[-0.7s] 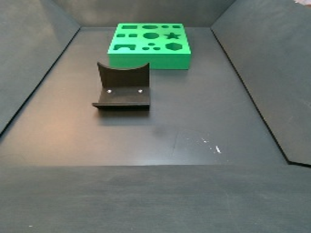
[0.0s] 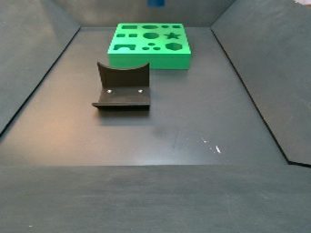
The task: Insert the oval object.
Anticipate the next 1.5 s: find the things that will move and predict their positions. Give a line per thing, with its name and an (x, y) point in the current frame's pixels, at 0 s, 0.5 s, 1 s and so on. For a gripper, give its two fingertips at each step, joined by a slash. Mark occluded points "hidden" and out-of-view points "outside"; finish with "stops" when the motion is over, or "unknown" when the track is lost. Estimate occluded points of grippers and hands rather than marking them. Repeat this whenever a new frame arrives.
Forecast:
blue oval peg: (156, 1) (155, 8) (151, 11) (150, 16)
robot gripper: outside (144, 5)/(164, 5) (141, 6)/(161, 7) (140, 12)/(159, 13)

